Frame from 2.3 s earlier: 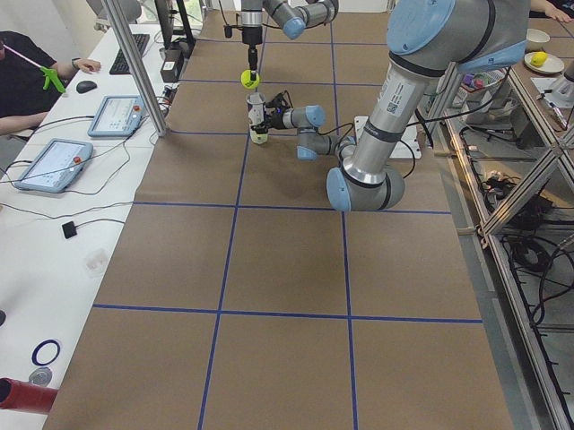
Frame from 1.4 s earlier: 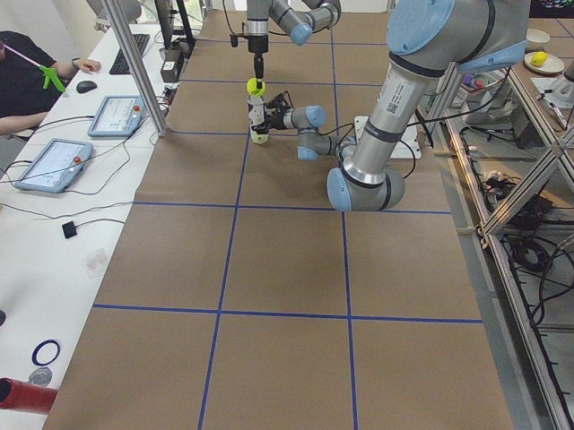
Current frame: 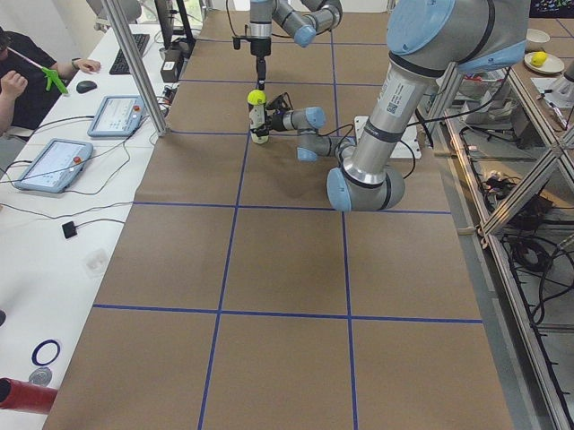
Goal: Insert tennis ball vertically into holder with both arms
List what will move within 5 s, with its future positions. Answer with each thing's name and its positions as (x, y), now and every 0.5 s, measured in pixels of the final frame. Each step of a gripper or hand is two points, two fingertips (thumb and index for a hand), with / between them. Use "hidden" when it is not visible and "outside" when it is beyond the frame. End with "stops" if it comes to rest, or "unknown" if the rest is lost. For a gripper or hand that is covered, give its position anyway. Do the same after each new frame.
yellow tennis ball: (257, 99) (256, 99) (256, 99) (256, 105) (257, 114) (257, 123) stops
robot's right gripper: (261, 92)/(260, 86) (260, 90)/(259, 84) (255, 88)/(255, 86) (249, 87)/(249, 87) (248, 91)/(248, 91) (253, 97)/(253, 97) (253, 97)/(253, 97) (252, 96)/(252, 96) stops

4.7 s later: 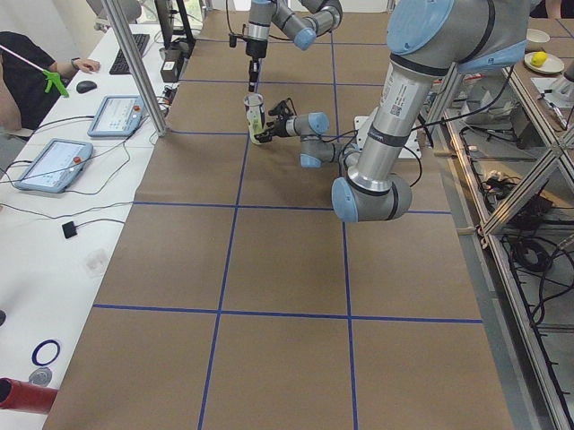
hand on the left: outside outside outside outside outside outside (49, 72)/(56, 80) (45, 68)/(52, 76) (42, 65)/(48, 73) (39, 62)/(45, 69) (37, 61)/(43, 63)
hand on the right: (89, 72)/(98, 70) (89, 72)/(98, 70) (89, 72)/(97, 70) (88, 72)/(97, 70) (88, 72)/(97, 70) (63, 68)/(61, 63) (42, 63)/(34, 56) (37, 56)/(31, 48) (33, 50)/(29, 41) (30, 48)/(27, 39) (30, 53)/(26, 45)
robot's left gripper: (255, 136)/(267, 125) (263, 136)/(275, 125) (276, 141)/(289, 129) (277, 137)/(291, 125) (244, 139)/(259, 125) (219, 146)/(233, 131) (216, 177)/(227, 158) (200, 221)/(213, 197) (206, 276)/(215, 247) (217, 302)/(226, 271) (236, 303)/(245, 272)
robot's right gripper: (251, 93)/(251, 93) (248, 90)/(248, 89) (241, 76)/(241, 75) (233, 49)/(234, 47) (229, 34)/(229, 28) (236, 28)/(236, 22) (247, 29)/(247, 22) (257, 28)/(258, 20) (276, 22)/(277, 15) (282, 16)/(284, 10) (281, 16)/(283, 10)

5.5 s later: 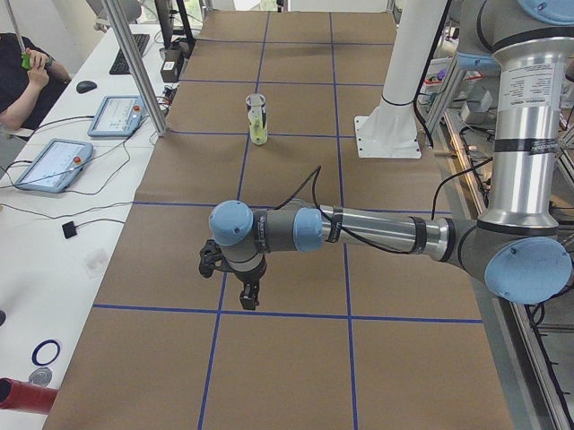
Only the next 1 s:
hand on the left: (34, 59)/(41, 57) (28, 59)/(35, 57) (17, 55)/(24, 53)

